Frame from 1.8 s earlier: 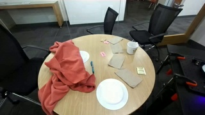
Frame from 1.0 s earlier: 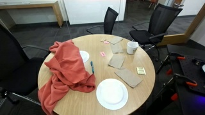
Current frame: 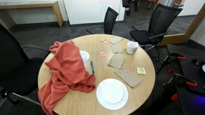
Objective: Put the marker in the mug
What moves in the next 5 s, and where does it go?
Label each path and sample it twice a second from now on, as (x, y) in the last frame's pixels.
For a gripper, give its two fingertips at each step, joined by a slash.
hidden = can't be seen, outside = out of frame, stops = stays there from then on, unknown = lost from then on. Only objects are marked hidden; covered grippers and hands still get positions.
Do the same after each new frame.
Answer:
gripper: (135, 12)/(129, 15) (122, 20)/(113, 25) (114, 31)/(104, 35) (110, 39)/(99, 43) (107, 47)/(96, 51) (106, 48)/(95, 52) (105, 52)/(94, 56) (102, 57)/(91, 61) (99, 58)/(89, 61) (97, 59)/(87, 63) (95, 62)/(88, 64)

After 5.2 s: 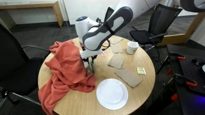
teal marker: (92, 67) (94, 62) (96, 57) (102, 53) (108, 50) (115, 47) (115, 43) (117, 40) (124, 35) (131, 32) (137, 33)
gripper: (93, 62)/(89, 63) (92, 62)/(90, 62) (94, 54)/(92, 55) (103, 46)/(101, 47) (115, 43)/(113, 43) (116, 43)/(114, 44) (117, 38)/(115, 38) (121, 34)/(119, 33) (129, 30)/(127, 29) (138, 23)/(137, 23) (143, 24)/(141, 23)

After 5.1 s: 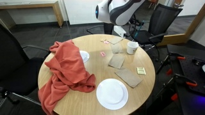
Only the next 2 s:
teal marker: (137, 33) (137, 35) (137, 37) (133, 41) (130, 44)
gripper: (143, 24)/(141, 24) (142, 27)/(141, 27) (141, 31)/(139, 30) (140, 34)/(137, 33) (139, 35)/(133, 33)

